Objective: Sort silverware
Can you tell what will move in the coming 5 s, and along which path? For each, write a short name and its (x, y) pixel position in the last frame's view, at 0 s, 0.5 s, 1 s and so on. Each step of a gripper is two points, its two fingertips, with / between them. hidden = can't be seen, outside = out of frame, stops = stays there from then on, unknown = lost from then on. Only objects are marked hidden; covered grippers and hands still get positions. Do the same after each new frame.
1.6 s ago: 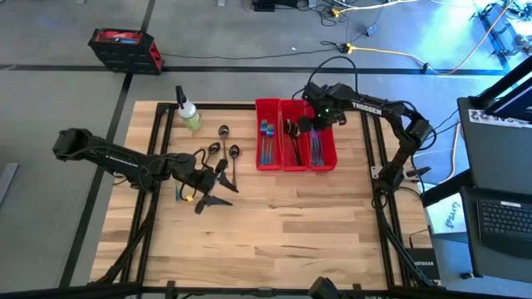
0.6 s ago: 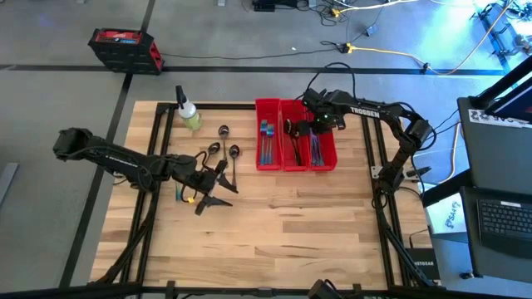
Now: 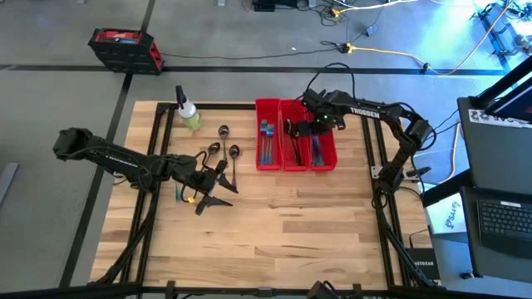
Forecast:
robot's left gripper: (238, 194)/(233, 205) (238, 193)/(233, 205) (232, 191)/(228, 202) (229, 186)/(226, 197) (221, 195)/(220, 197) (221, 192)/(221, 192) (221, 192)/(221, 192) (222, 189)/(222, 189) stops
robot's right gripper: (315, 135)/(316, 135) (315, 130)/(320, 129) (277, 123)/(280, 121) (240, 173)/(240, 172) (230, 190)/(230, 190) (231, 184)/(231, 184) (233, 186)/(233, 186) (234, 200)/(234, 200) (232, 180)/(232, 180) stops

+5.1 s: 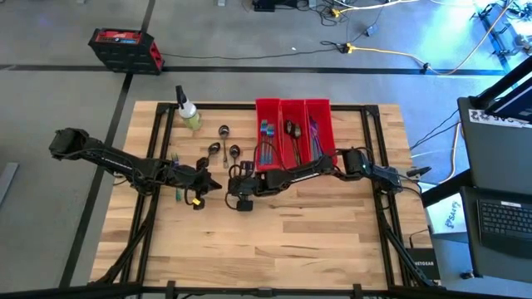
dark metal spoon: (234, 166) (236, 180) (237, 194) (239, 209) (239, 214) stops
robot's left gripper: (222, 187)/(222, 187) (222, 187)/(222, 187) (222, 187)/(222, 187) (226, 200)/(226, 200) (218, 213)/(218, 213) (246, 221)/(246, 221) (270, 209)/(274, 217) (236, 200)/(251, 206) (239, 209)/(254, 213) (237, 206)/(250, 210) (237, 207)/(245, 208)
robot's right gripper: (235, 184)/(235, 184) (235, 193)/(235, 193) (237, 219)/(237, 219) (231, 228)/(231, 228) (238, 205)/(238, 201) (260, 204)/(258, 199) (292, 204)/(290, 199) (305, 195)/(302, 190) (305, 196)/(303, 192) (304, 194)/(303, 190) (305, 192)/(303, 187)

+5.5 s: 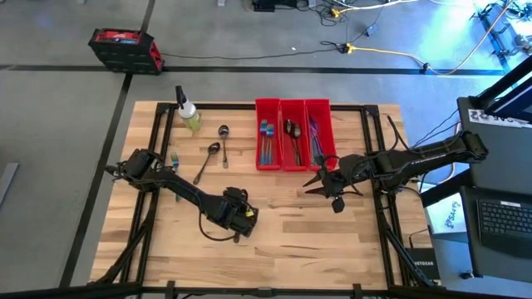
dark metal spoon: (239, 214) (238, 214) (253, 217) (268, 220) (281, 222) (285, 223) (279, 211) (273, 187) (278, 157) (290, 137) (295, 135)
robot's left gripper: (239, 207)/(243, 208) (239, 207)/(241, 208) (248, 211)/(248, 211) (266, 214)/(266, 215) (287, 216)/(287, 216) (296, 222)/(296, 222) (280, 210)/(280, 210) (275, 189)/(275, 189) (283, 158)/(283, 158) (294, 129)/(294, 129) (298, 119)/(298, 119)
robot's right gripper: (305, 192)/(303, 187) (304, 191)/(303, 186) (304, 196)/(302, 191) (309, 201)/(306, 197) (311, 206)/(307, 201) (310, 212)/(306, 206) (306, 203)/(304, 196) (298, 181)/(296, 172) (301, 172)/(300, 163) (319, 167)/(318, 158) (322, 172)/(321, 163)

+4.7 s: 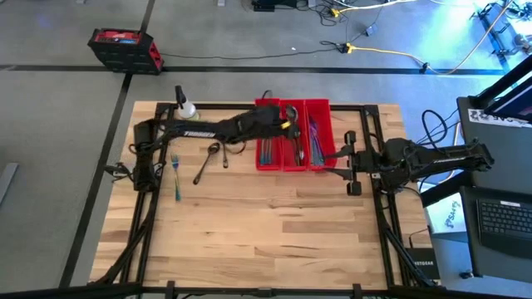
dark metal spoon: (295, 131) (295, 137) (292, 141) (288, 142) stops
robot's left gripper: (299, 125)/(299, 125) (297, 120)/(297, 120) (293, 124)/(293, 124) (290, 123)/(296, 124) (258, 114)/(262, 117) (210, 125)/(213, 126) (215, 141)/(218, 141) (228, 136)/(230, 136) (224, 141)/(227, 142) (226, 143)/(229, 143) (223, 140)/(227, 140)
robot's right gripper: (322, 168)/(322, 159) (323, 176)/(321, 168) (324, 182)/(322, 174) (325, 184)/(323, 176) (320, 179)/(319, 171) (317, 183)/(315, 175) (314, 181)/(313, 173) (324, 172)/(324, 170) (328, 169)/(328, 169) stops

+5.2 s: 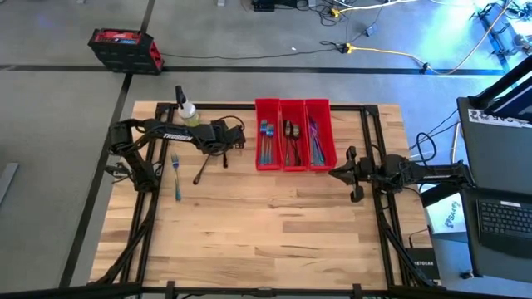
dark metal spoon: (224, 145) (224, 145) (226, 145) (225, 145) (228, 137) (252, 118) (291, 126) (293, 136) stops
robot's left gripper: (222, 139)/(227, 139) (219, 138)/(227, 138) (224, 140)/(228, 140) (224, 138)/(225, 138) (228, 134)/(228, 134) (252, 110)/(252, 110) (295, 116)/(295, 116) (297, 121)/(298, 121) (295, 120)/(299, 120) (293, 108)/(299, 109) (220, 117)/(226, 120)

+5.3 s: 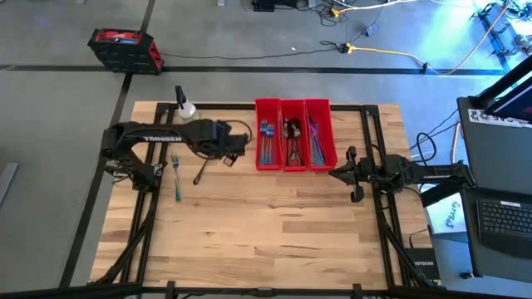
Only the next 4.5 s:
dark metal spoon: (207, 162) (207, 162) (207, 162) (207, 162) (208, 162) (214, 164) (242, 144) (270, 125) (296, 130) (294, 138)
robot's left gripper: (211, 140)/(217, 144) (200, 156)/(206, 159) (198, 149)/(209, 155) (203, 151)/(213, 158) (207, 154)/(212, 158) (217, 157)/(217, 157) (239, 141)/(240, 141) (273, 119)/(273, 119) (299, 119)/(299, 119) (293, 122)/(294, 122)

